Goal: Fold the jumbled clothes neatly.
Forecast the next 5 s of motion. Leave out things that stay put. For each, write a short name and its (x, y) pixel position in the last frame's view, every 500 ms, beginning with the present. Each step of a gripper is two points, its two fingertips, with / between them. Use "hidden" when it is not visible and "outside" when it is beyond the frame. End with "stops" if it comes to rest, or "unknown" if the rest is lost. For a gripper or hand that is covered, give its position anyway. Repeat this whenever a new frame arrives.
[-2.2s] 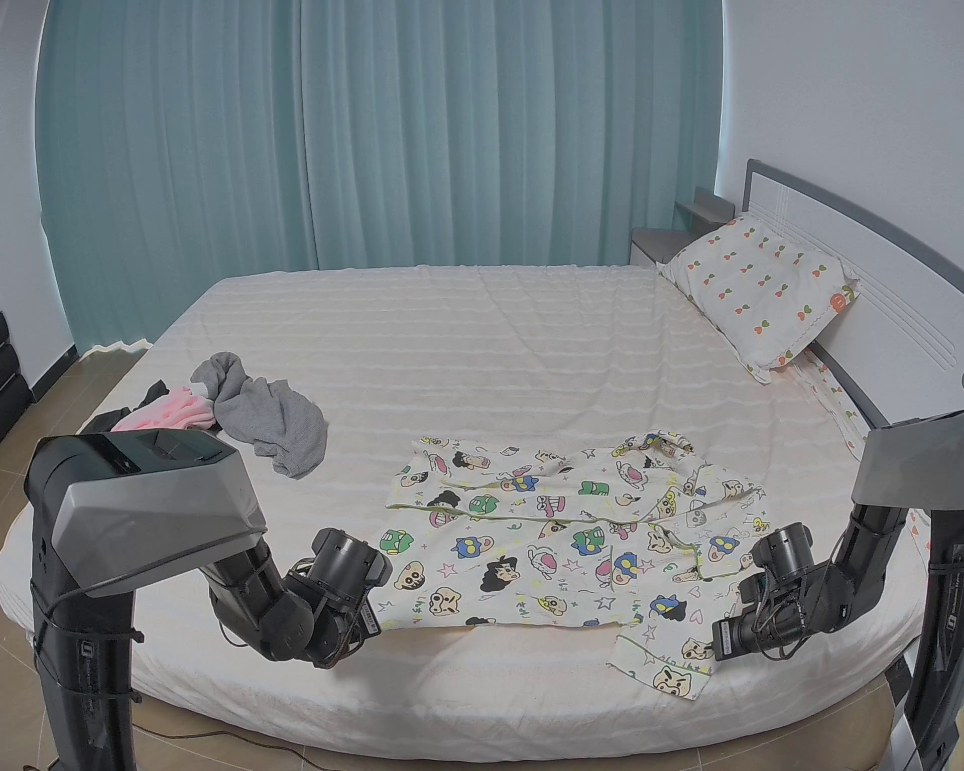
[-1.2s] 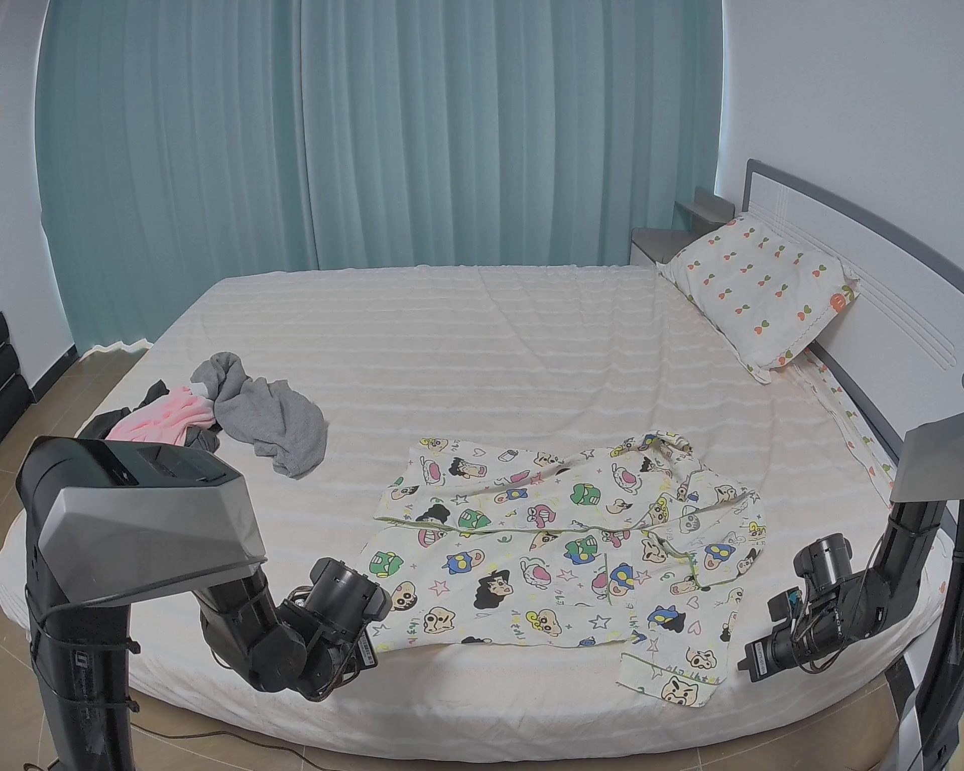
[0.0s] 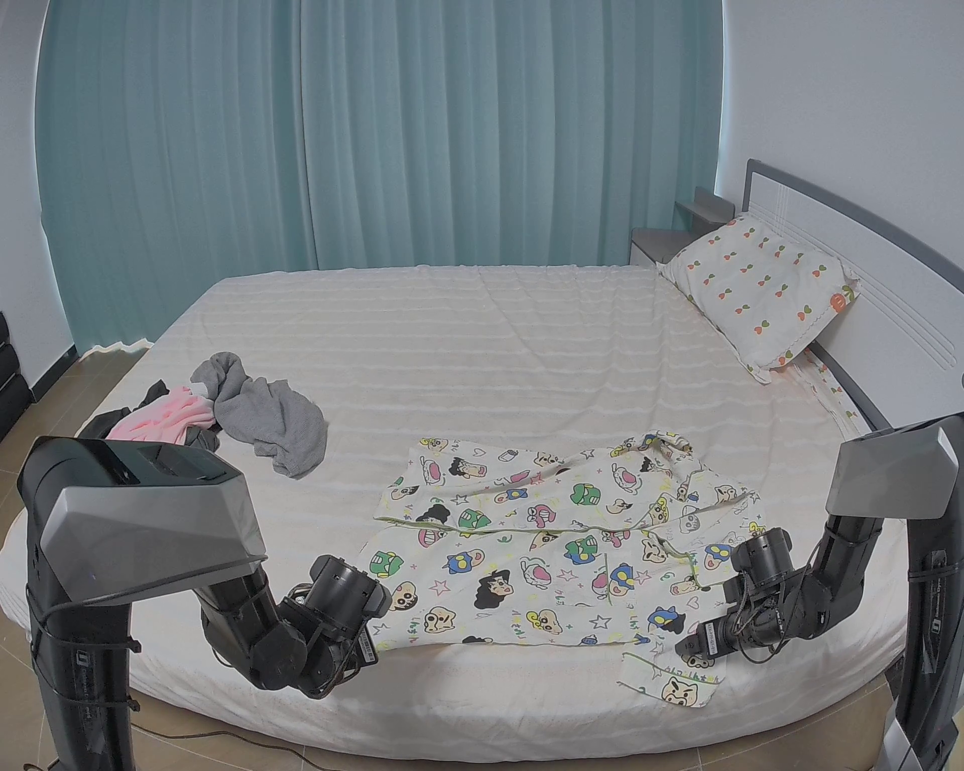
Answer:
white cartoon-print pajama shirt: (568, 554) (568, 556) (567, 561) (565, 562) (565, 562) (565, 565) (567, 577) (568, 601) (569, 619) stops
robot's left gripper: (334, 647)/(337, 646) (332, 650)/(335, 649) (327, 659)/(330, 659) (325, 663)/(328, 663) (305, 659)/(373, 647) (293, 614)/(369, 595) (300, 596)/(375, 569) (318, 571)/(389, 541) (326, 556)/(394, 526) (336, 531)/(403, 504) (344, 522)/(408, 496)
robot's right gripper: (682, 646)/(734, 630) (710, 650)/(712, 649) (730, 660)/(733, 659) (740, 671)/(743, 670) (718, 688)/(772, 661) (722, 657)/(777, 639) (733, 624)/(785, 615) (736, 618)/(788, 609) (735, 621)/(786, 612) stops

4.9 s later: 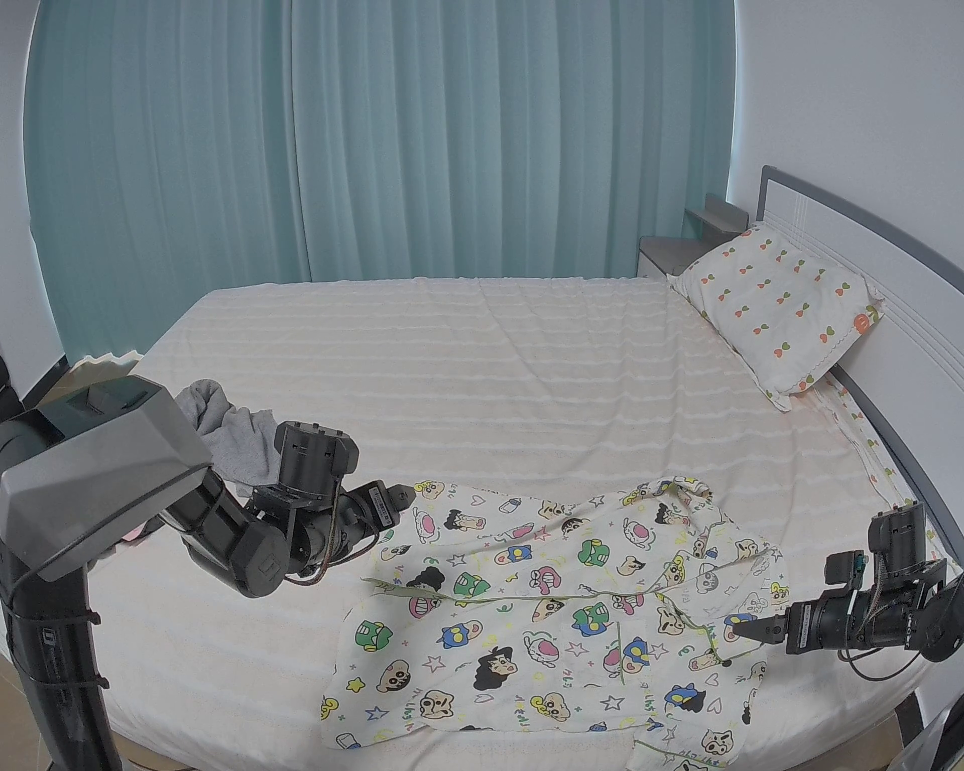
white cartoon-print pajama shirt: (569, 622) (571, 641) stops
robot's left gripper: (344, 521)/(408, 495) (351, 514)/(414, 494) (378, 504)/(434, 486) (380, 516)/(434, 503) (392, 512)/(446, 497) (419, 511)/(433, 508) (397, 499)/(399, 498) (380, 490)/(382, 489) (372, 496)/(422, 480) (397, 510)/(452, 496) (415, 502)/(417, 501)
robot's right gripper: (736, 626)/(787, 619) (734, 629)/(786, 621) (735, 628)/(786, 619) (735, 643)/(786, 633) (732, 647)/(783, 636) (731, 645)/(782, 634) stops

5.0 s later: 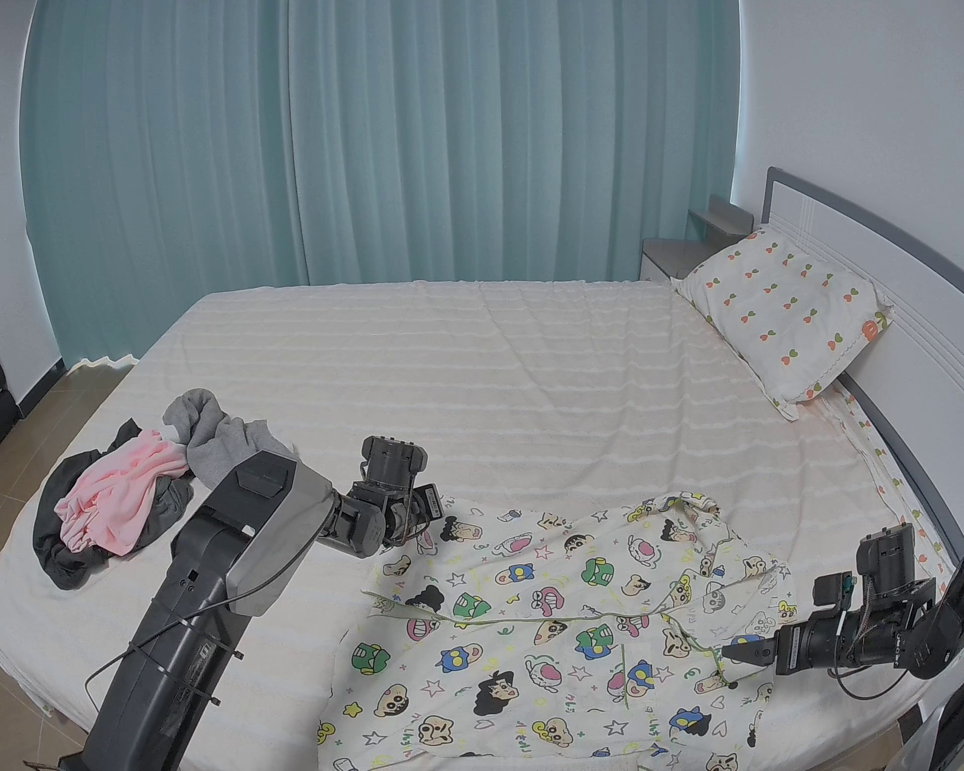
robot's left gripper: (415, 502)/(417, 501) (382, 486)/(384, 485) (371, 475)/(374, 474) (330, 476)/(380, 451) (313, 479)/(364, 446) (294, 524)/(342, 486) (292, 555)/(336, 513) (290, 564)/(335, 523) stops
robot's right gripper: (724, 644)/(775, 634) (720, 637)/(770, 625) (721, 627)/(771, 619) (723, 610)/(771, 612) (714, 537)/(757, 559) (668, 452)/(710, 493) (643, 472)/(688, 509) (634, 491)/(679, 525) (632, 440)/(670, 479) (645, 423)/(682, 460) (688, 450)/(725, 485)

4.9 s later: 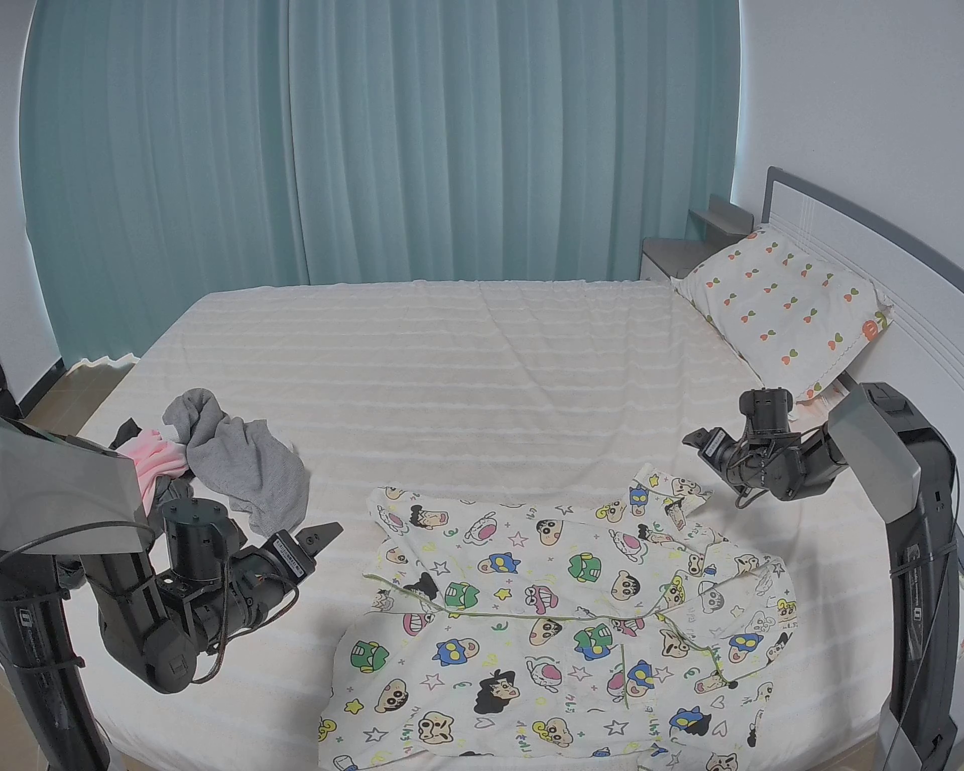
white cartoon-print pajama shirt: (566, 634) (566, 634) (567, 633) (568, 631) (568, 629) (568, 629) (568, 627) (566, 608) (563, 567) (562, 556) (562, 556)
robot's left gripper: (293, 568)/(336, 528) (292, 568)/(336, 528) (293, 569)/(336, 529) (291, 569)/(334, 528) (291, 562)/(334, 521) (295, 554)/(338, 513) (308, 547)/(358, 515) (325, 583)/(383, 559) (326, 649)/(383, 625) (337, 673)/(393, 641) (327, 655)/(386, 623)
robot's right gripper: (689, 445)/(726, 481) (668, 473)/(709, 501) (682, 475)/(684, 476) (695, 449)/(696, 450) (693, 448)/(713, 464) (713, 450)/(752, 480) (736, 481)/(779, 507) (739, 518)/(781, 537) (727, 541)/(771, 557) (721, 555)/(765, 570) (720, 552)/(763, 566)

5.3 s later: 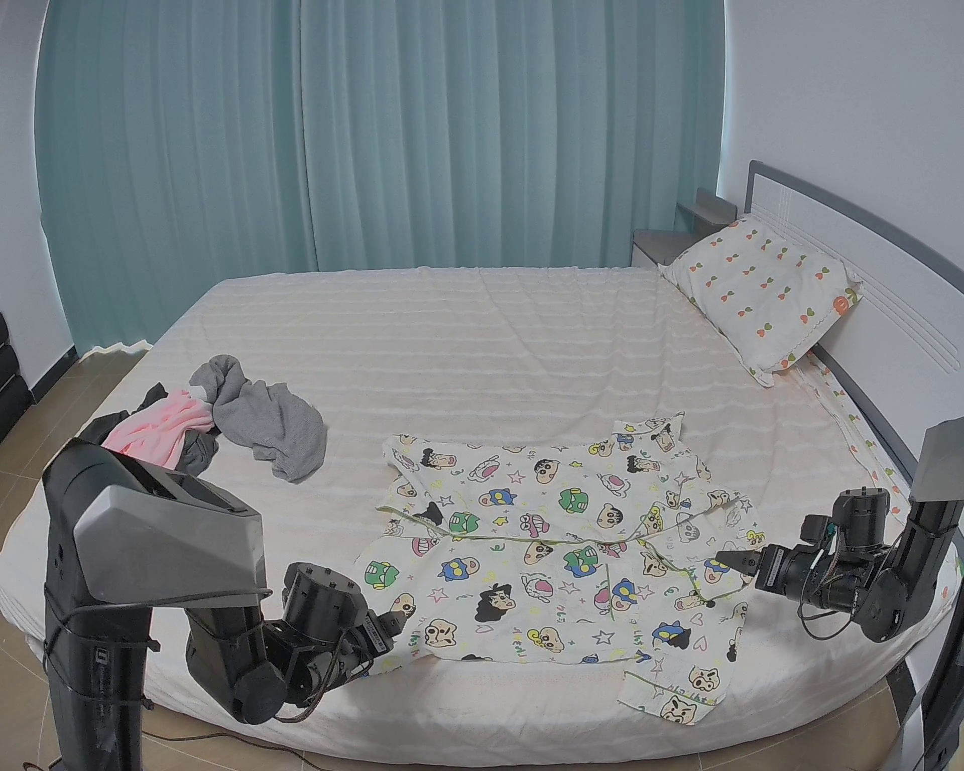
robot's left gripper: (337, 644)/(398, 618) (327, 657)/(392, 638) (335, 651)/(401, 636) (337, 660)/(406, 653) (367, 663)/(371, 663) (345, 651)/(348, 651) (326, 633)/(329, 632) (325, 616)/(328, 615) stops
robot's right gripper: (719, 556)/(762, 570) (718, 557)/(761, 570) (718, 556)/(761, 569) (718, 556)/(761, 569) (718, 556)/(761, 569) (711, 575)/(753, 588) (704, 619)/(749, 625) (697, 644)/(747, 636) (678, 654)/(728, 642) (674, 677)/(725, 664) (699, 668)/(702, 667)

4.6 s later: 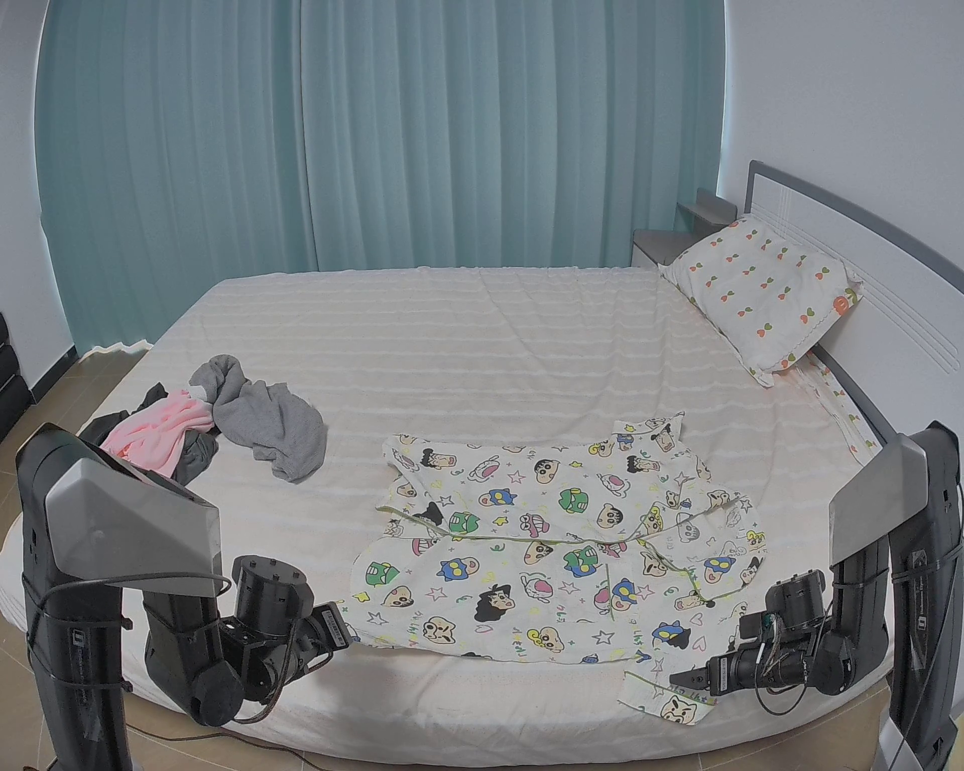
robot's left gripper: (324, 614)/(327, 613) (322, 622)/(325, 621) (318, 631)/(321, 630) (318, 634)/(321, 633) (298, 623)/(362, 632) (336, 610)/(394, 626) (341, 630)/(397, 652) (361, 635)/(390, 648) (372, 642)/(374, 643) (360, 653)/(362, 654) (355, 645)/(358, 646)
robot's right gripper: (673, 675)/(723, 663) (702, 666)/(704, 665) (713, 668)/(715, 668) (717, 670)/(719, 670) (717, 671)/(719, 671) (717, 672)/(719, 671) (717, 673)/(718, 672) (717, 672)/(718, 672) (717, 672)/(719, 672) (722, 685)/(723, 684) (721, 675)/(722, 674)

